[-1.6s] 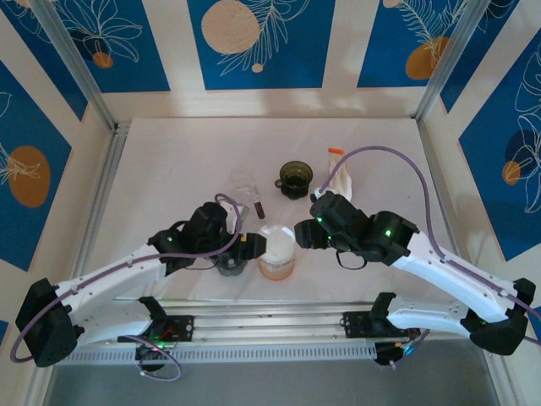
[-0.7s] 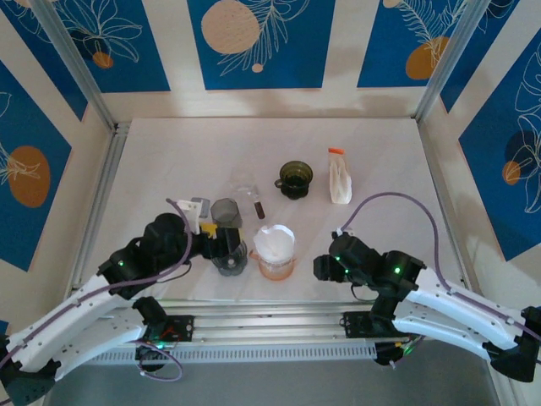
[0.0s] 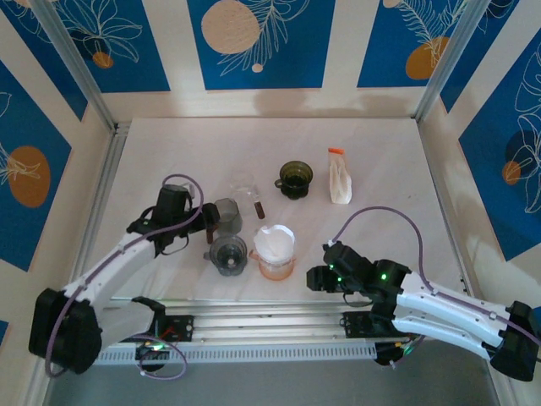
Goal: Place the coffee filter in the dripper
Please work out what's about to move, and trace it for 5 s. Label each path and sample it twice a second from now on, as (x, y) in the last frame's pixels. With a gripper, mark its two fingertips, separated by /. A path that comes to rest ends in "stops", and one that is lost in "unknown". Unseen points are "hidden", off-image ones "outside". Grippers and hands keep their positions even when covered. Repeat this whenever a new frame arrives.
orange glass server: (276, 261) (276, 261) (276, 261) (276, 261) (273, 259) (261, 246) (250, 230) (243, 221) (240, 217) stops
clear dripper with white filter: (275, 244) (275, 244) (275, 244) (275, 244) (272, 242) (259, 227) (247, 209) (239, 200) (236, 196) stops
gray glass server with wooden handle: (226, 217) (223, 219) (219, 220) (216, 222) (209, 226) (200, 229) (197, 228) (198, 229) (197, 226) (190, 203) (240, 221)
robot's left gripper: (197, 219)/(215, 213) (204, 215)/(215, 211) (205, 212)/(208, 210) (197, 219)/(200, 218) (190, 223)/(192, 222) (180, 228)/(183, 227) (178, 227)/(181, 226) (178, 228)/(181, 227) (178, 224)/(179, 223) (169, 200)/(170, 199) (222, 211)/(223, 211)
robot's right gripper: (309, 278)/(324, 278) (304, 277)/(318, 277) (300, 276)/(313, 276) (292, 275)/(305, 275) (288, 272)/(300, 272) (272, 261)/(283, 261) (257, 246)/(267, 246) (245, 234)/(255, 234) (251, 248)/(262, 247) (270, 245)/(282, 243) (308, 239)/(321, 238)

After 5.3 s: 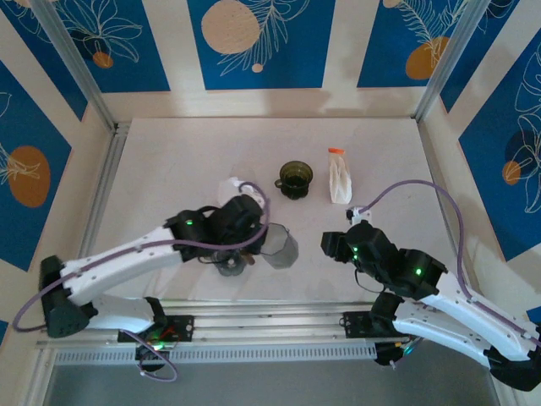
gray glass server with wooden handle: (277, 246) (286, 260) stops
gray ribbed dripper: (228, 255) (228, 255) (228, 255) (228, 255) (228, 255) (228, 255) (226, 258) (229, 257) (244, 252) (276, 248) (288, 247)
robot's left gripper: (262, 232)/(263, 232) (276, 246)/(278, 247) (273, 247)/(282, 252) (243, 228)/(265, 235) (187, 244)/(218, 244) (177, 246)/(206, 245) (177, 246)/(205, 245) (176, 246)/(205, 244) (177, 240)/(204, 238) (183, 240)/(211, 239) (184, 240)/(211, 239)
robot's right gripper: (325, 235)/(340, 235) (330, 239)/(345, 239) (330, 240)/(345, 240) (316, 244)/(333, 243) (262, 252)/(277, 245) (239, 249)/(252, 243) (237, 251)/(243, 249) (238, 252)/(240, 251) (267, 243)/(269, 242) (303, 243)/(305, 243) (304, 243)/(306, 243)

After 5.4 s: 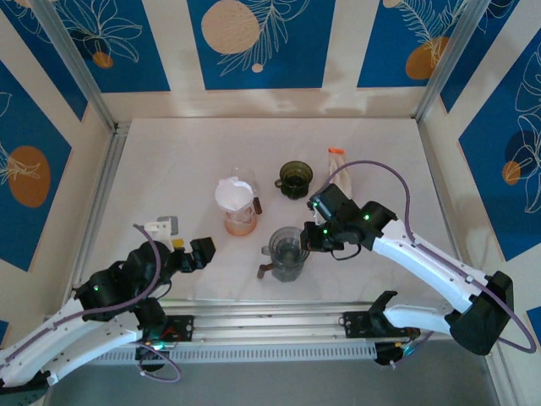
white paper coffee filter: (340, 177) (340, 177) (340, 177) (340, 177) (340, 177) (340, 177) (340, 177) (340, 177) (342, 175) (354, 171) (347, 189)
robot's left gripper: (184, 240)/(212, 239) (188, 240)/(216, 239) (210, 238)/(238, 241) (211, 236)/(238, 239) (210, 237)/(238, 241) (210, 236)/(238, 241) (209, 236)/(237, 240) (208, 236)/(236, 239) stops
robot's right gripper: (304, 243)/(305, 243) (294, 243)/(312, 244) (314, 209)/(330, 210) (339, 177)/(347, 178) (338, 164)/(344, 166) (338, 162)/(343, 163) (339, 165)/(344, 167) (340, 167)/(342, 167) (344, 165)/(344, 166) (353, 154)/(354, 154) (351, 165)/(351, 165)

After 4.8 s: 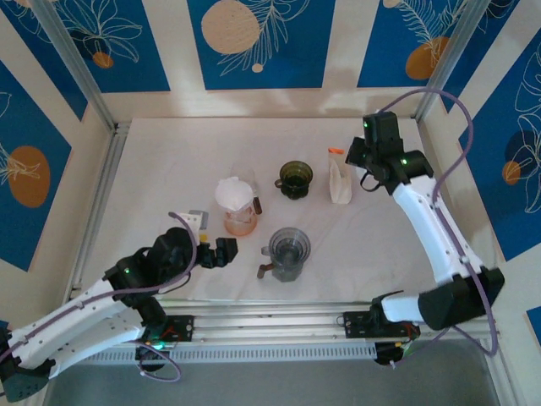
white paper coffee filter: (363, 167) (323, 221) (306, 244) (302, 245) (296, 244) (291, 243) stops
robot's left gripper: (207, 236)/(234, 239) (203, 239)/(230, 242) (202, 239)/(230, 242) (206, 238)/(233, 241) (209, 239)/(236, 242) (219, 231)/(244, 236) (250, 226)/(270, 235) (258, 226)/(277, 235) (256, 226)/(274, 236) (256, 228)/(276, 238) (255, 232)/(273, 242)
robot's right gripper: (362, 150)/(362, 150) (323, 212)/(323, 212) (306, 241)/(306, 241) (290, 237)/(291, 237) (280, 237)/(281, 237) (279, 231)/(295, 224) (301, 233)/(312, 229) (308, 235)/(310, 234) (302, 240)/(303, 239) (298, 241)/(299, 241) (296, 230)/(315, 223)

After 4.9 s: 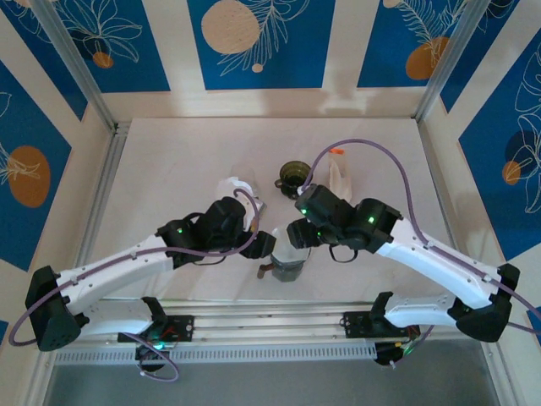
robot's left gripper: (255, 231)/(273, 241) (255, 232)/(273, 242) (251, 233)/(271, 243) (253, 233)/(274, 243) (255, 236)/(272, 245) (254, 238)/(271, 246) (254, 238)/(272, 246) (250, 229)/(276, 240) (217, 220)/(243, 230) (198, 233)/(224, 238) (197, 240)/(222, 243)
robot's right gripper: (295, 232)/(313, 225) (289, 243)/(310, 236) (287, 250)/(306, 243) (286, 251)/(306, 244) (286, 251)/(306, 243) (295, 243)/(316, 237) (302, 247)/(322, 241) (308, 235)/(331, 230) (320, 276)/(339, 272) (307, 289)/(320, 286) (297, 289)/(305, 288)

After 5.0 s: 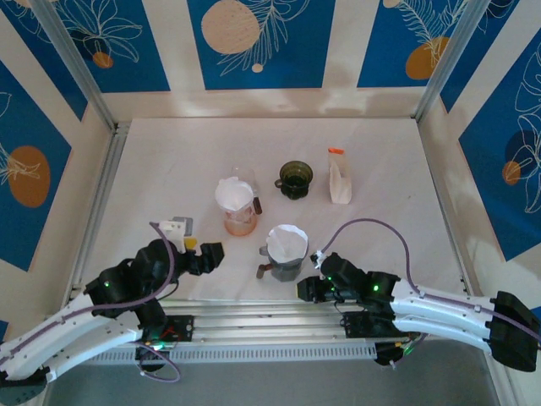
orange glass server: (240, 217) (240, 217) (240, 217) (240, 217) (232, 215) (221, 211) (216, 209) stops
clear dripper with white filter: (234, 195) (234, 195) (234, 195) (234, 195) (226, 193) (215, 188) (209, 186) stops
gray glass server with wooden handle: (286, 262) (286, 262) (282, 253) (272, 237) (261, 227) (251, 220) (246, 216) stops
gray ribbed dripper: (287, 249) (287, 249) (282, 238) (271, 221) (260, 210) (249, 203) (243, 199) stops
white paper coffee filter: (287, 243) (287, 243) (283, 232) (272, 215) (261, 204) (249, 197) (243, 193) stops
robot's left gripper: (197, 240)/(222, 243) (196, 240)/(221, 242) (193, 242)/(218, 244) (189, 245)/(214, 247) (186, 244)/(212, 245) (183, 244)/(209, 245) (178, 241)/(206, 243) (171, 239)/(201, 240) (168, 239)/(198, 240) stops
robot's right gripper: (297, 289)/(305, 288) (289, 284)/(295, 284) (285, 272)/(290, 273) (272, 253)/(277, 254) (263, 242)/(267, 243) (250, 235)/(254, 235) (252, 241)/(259, 242) (272, 213)/(285, 212) (265, 183)/(275, 183) (255, 178)/(263, 179) (253, 183)/(260, 184)

